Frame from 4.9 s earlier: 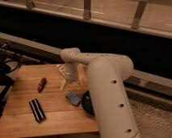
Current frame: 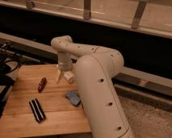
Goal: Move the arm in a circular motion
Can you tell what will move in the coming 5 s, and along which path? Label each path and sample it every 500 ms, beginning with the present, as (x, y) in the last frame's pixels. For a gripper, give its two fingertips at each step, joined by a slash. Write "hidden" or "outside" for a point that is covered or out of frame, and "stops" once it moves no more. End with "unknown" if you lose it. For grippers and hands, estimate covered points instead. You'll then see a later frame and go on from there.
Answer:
robot's right gripper: (59, 84)/(76, 77) (58, 84)/(75, 77) (58, 83)/(75, 76) (65, 79)/(85, 73) (66, 79)/(85, 72) (68, 77)/(87, 69) (65, 76)/(83, 68) (64, 78)/(82, 68) (65, 78)/(83, 68) stops

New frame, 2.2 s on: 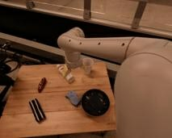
robot's right gripper: (66, 78)/(85, 70) (66, 77)/(85, 69) (66, 77)/(84, 68) (63, 78)/(81, 68) (65, 79)/(82, 69) (66, 79)/(83, 68) (67, 79)/(83, 68) (66, 79)/(82, 67) (66, 79)/(82, 67) stops

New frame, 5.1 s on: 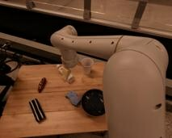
robot's right gripper: (67, 81)/(81, 68) (68, 81)/(82, 67) (69, 81)/(82, 67) (68, 81)/(81, 67) (68, 82)/(81, 68) (70, 83)/(82, 68) (71, 82)/(83, 68) (70, 83)/(81, 68) (71, 82)/(82, 68) (67, 85)/(77, 70) (69, 86)/(79, 70)

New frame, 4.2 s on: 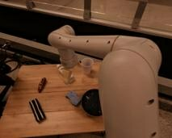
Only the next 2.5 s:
robot's right gripper: (68, 84)/(79, 69) (69, 85)/(79, 70) (68, 85)/(78, 70) (71, 85)/(80, 70) (75, 85)/(84, 69) (73, 83)/(81, 68)

